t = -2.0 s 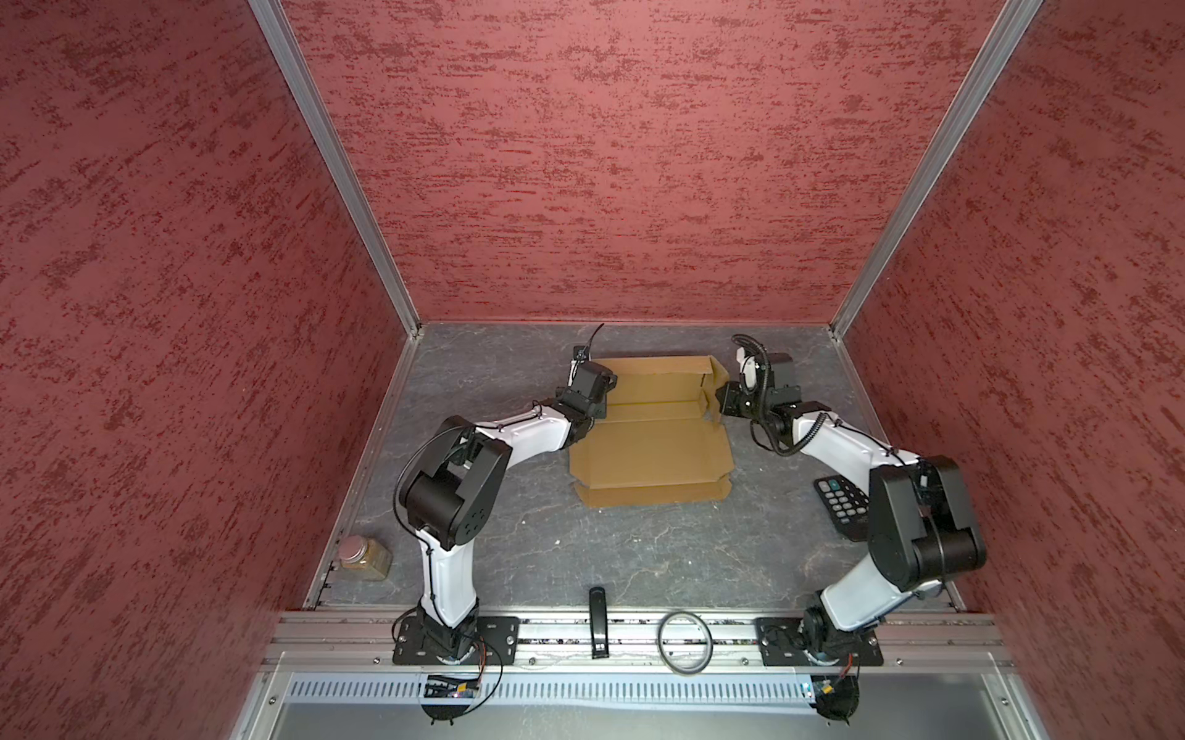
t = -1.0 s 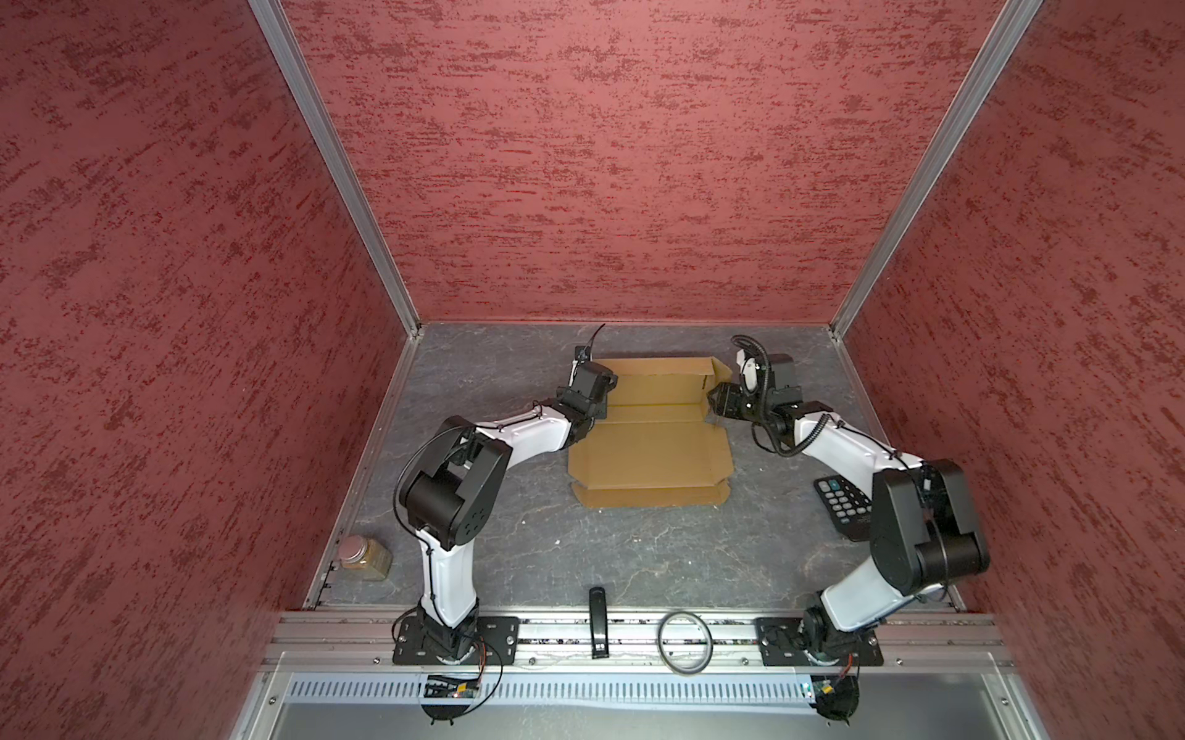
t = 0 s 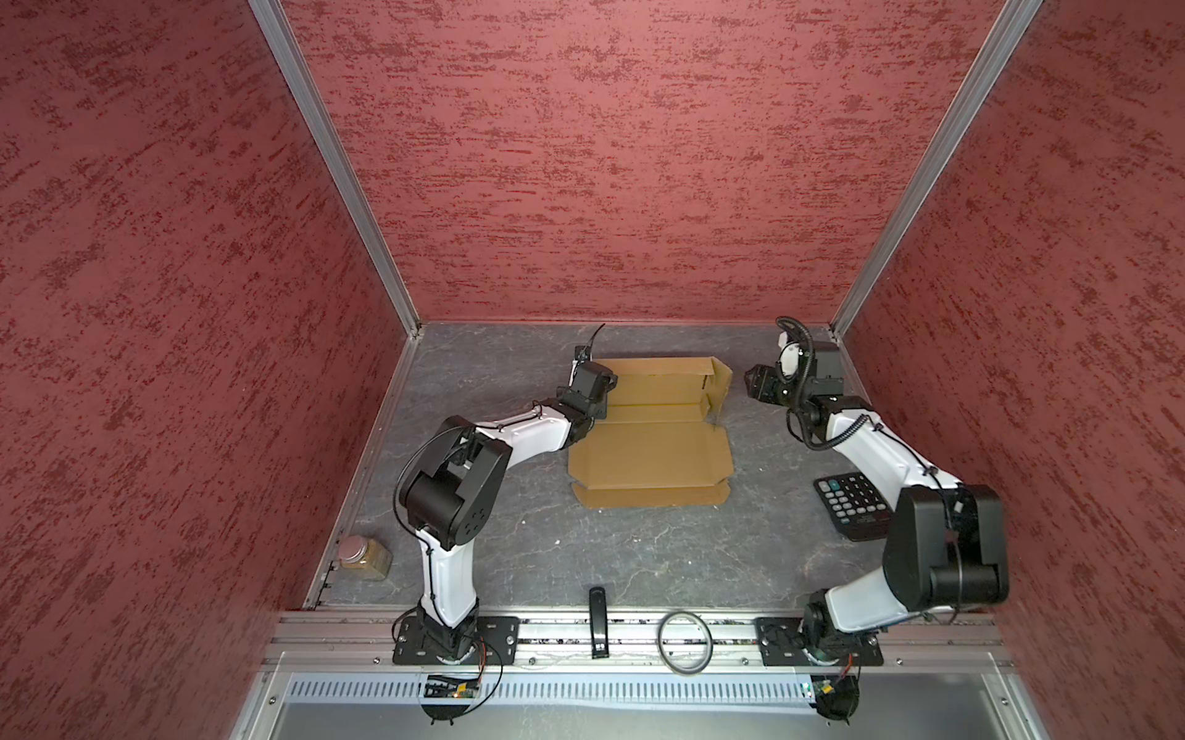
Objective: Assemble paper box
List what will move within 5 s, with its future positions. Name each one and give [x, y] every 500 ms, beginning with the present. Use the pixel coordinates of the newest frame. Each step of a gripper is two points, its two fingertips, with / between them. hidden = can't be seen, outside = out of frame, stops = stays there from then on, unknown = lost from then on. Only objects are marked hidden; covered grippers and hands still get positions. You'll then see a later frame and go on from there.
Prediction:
robot's right gripper: [746, 376]/[772, 381] [735, 395]/[761, 398] [722, 400]/[746, 399] [713, 397]/[737, 394] [705, 393]/[727, 389] [698, 390]/[716, 386] [697, 389]/[714, 385] [699, 388]/[711, 386] stops

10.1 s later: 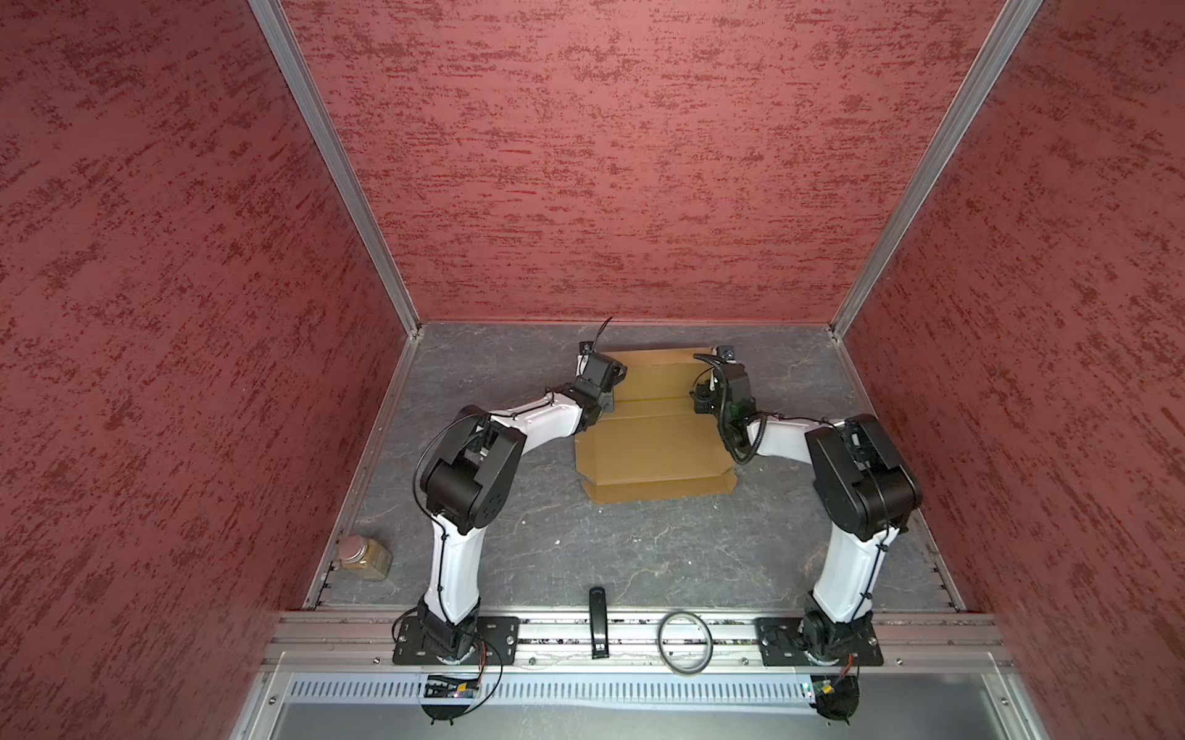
robot's left gripper: [589, 390]/[593, 390] [588, 389]/[589, 389] [587, 389]/[591, 389] [584, 391]/[596, 389] [574, 397]/[599, 395] [561, 399]/[598, 393] [557, 401]/[598, 395] [560, 395]/[601, 390] [562, 397]/[604, 394] [559, 380]/[603, 376] [539, 379]/[584, 373]

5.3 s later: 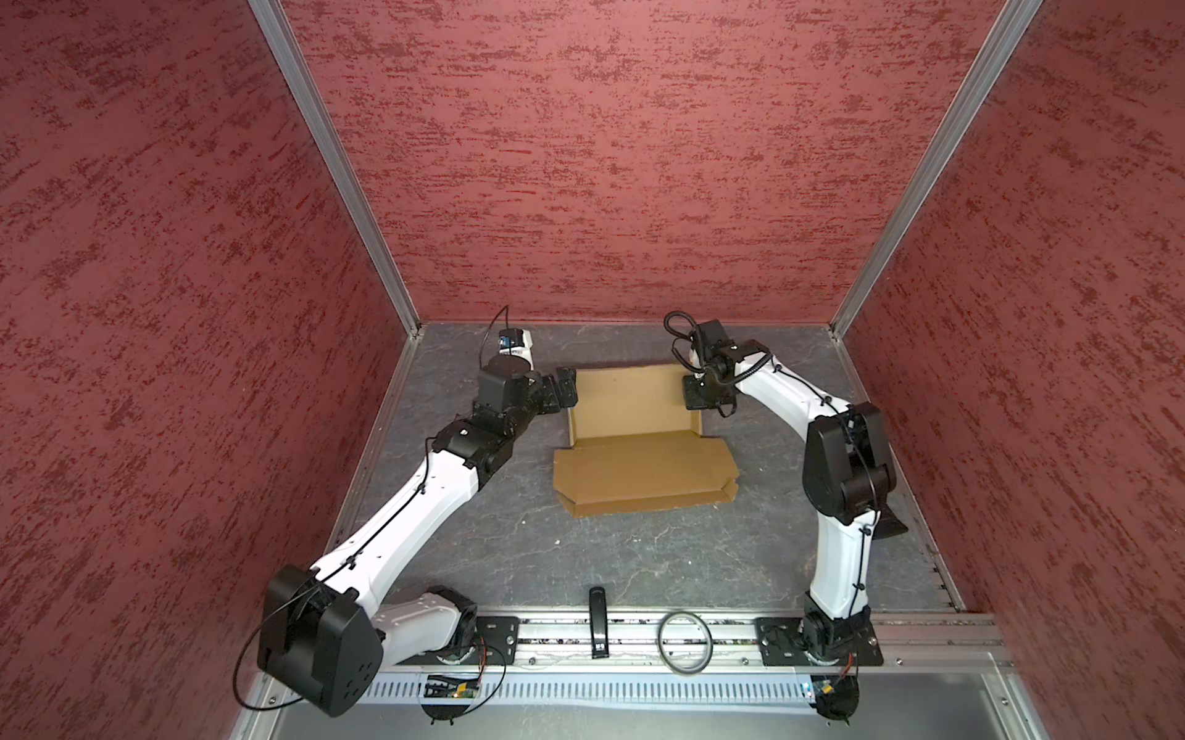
brown cardboard box: [641, 442] [639, 446] [635, 437] [624, 424] [628, 424] [628, 424] [628, 424] [628, 424] [629, 425] stops
robot's left gripper: [528, 376]/[573, 370] [508, 384]/[554, 376] [501, 390]/[546, 381] [500, 395]/[544, 385] [497, 391]/[542, 382] [492, 385]/[540, 374] [536, 420]/[579, 414] [575, 474]/[598, 473] [566, 463]/[587, 458] [567, 440]/[588, 434] [569, 428]/[590, 422]
robot's right gripper: [695, 403]/[696, 403] [692, 421]/[692, 421] [689, 425]/[690, 425] [682, 423]/[686, 423] [675, 412]/[690, 412] [684, 386]/[702, 386] [695, 369]/[706, 370] [684, 389]/[687, 389] [680, 404]/[682, 403] [679, 408]/[681, 407] [677, 414]/[679, 413]

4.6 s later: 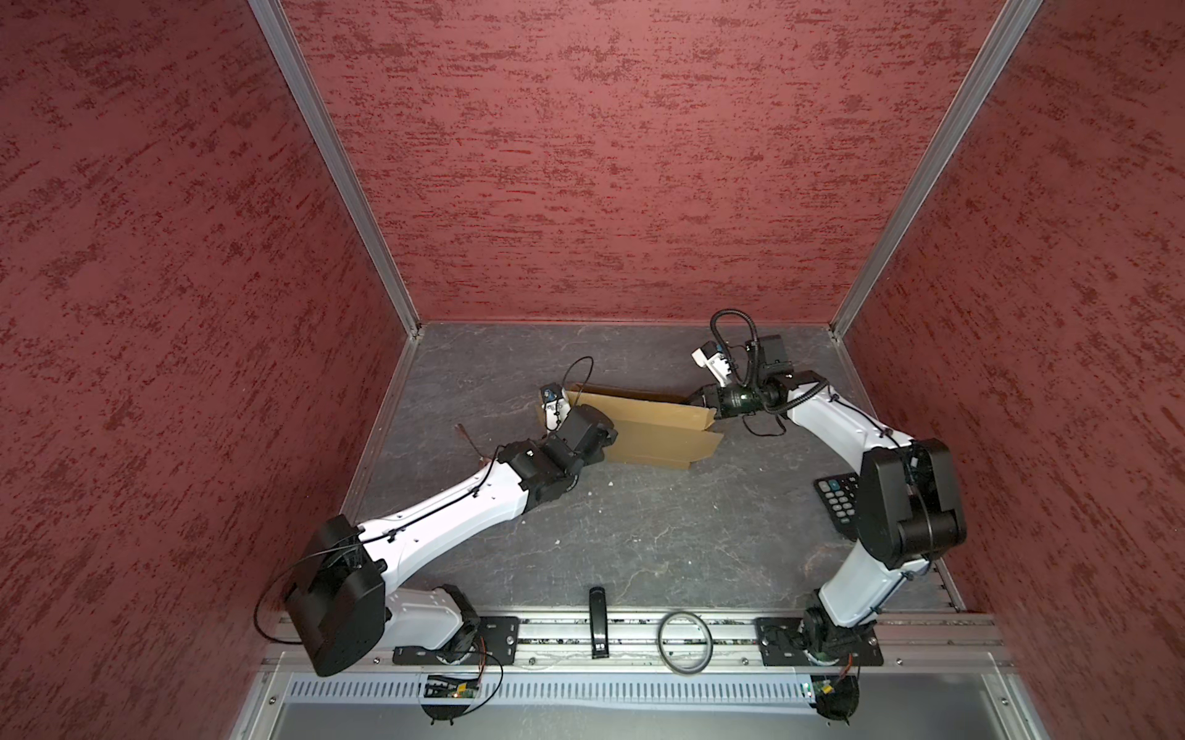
brown cardboard box: [633, 427] [639, 424] [644, 418] [652, 418] [658, 424] [658, 428] [654, 431] stops
robot's left gripper: [567, 437]/[589, 430] [569, 424]/[590, 418] [578, 406]/[598, 400] [595, 387]/[614, 381] [607, 373]/[626, 366] [620, 365]/[639, 360] [636, 354]/[656, 350] [598, 361]/[627, 355] [557, 422]/[606, 422] [562, 458]/[606, 466] [581, 452]/[605, 456]
robot's right gripper: [678, 407]/[680, 407] [678, 416]/[679, 415] [676, 425]/[677, 425] [668, 430]/[669, 429] [655, 429]/[656, 429] [646, 433]/[647, 433] [638, 435]/[638, 434] [635, 420]/[637, 420] [630, 394]/[631, 394] stops

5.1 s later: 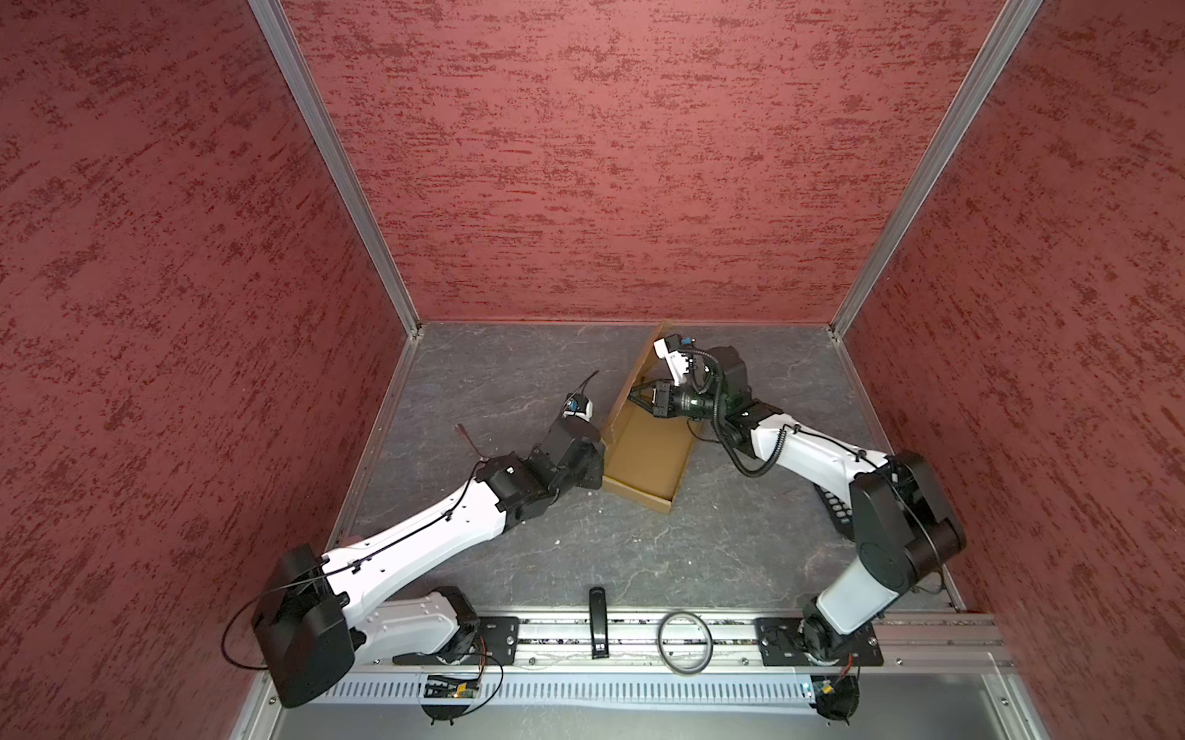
brown cardboard box: [648, 431] [648, 429] [648, 429] [656, 428] [676, 425] [685, 422] [681, 420] [674, 414] [674, 410] stops
robot's left gripper: [582, 449]/[602, 452] [579, 444]/[595, 446] [587, 439]/[598, 442] [599, 440]/[607, 442] [622, 427]/[629, 430] [618, 417]/[632, 426] [610, 412]/[626, 421] [605, 398]/[621, 406] [595, 390]/[614, 400] [588, 387]/[615, 399] [586, 383]/[616, 393]
robot's right gripper: [625, 393]/[627, 393] [667, 358]/[674, 358] [686, 315]/[694, 316] [677, 325]/[684, 326] [701, 332]/[708, 335] [710, 327]/[718, 330] [703, 331]/[709, 333] [707, 349]/[714, 351] [721, 364]/[733, 365] [733, 372]/[751, 373] [721, 389]/[742, 387]

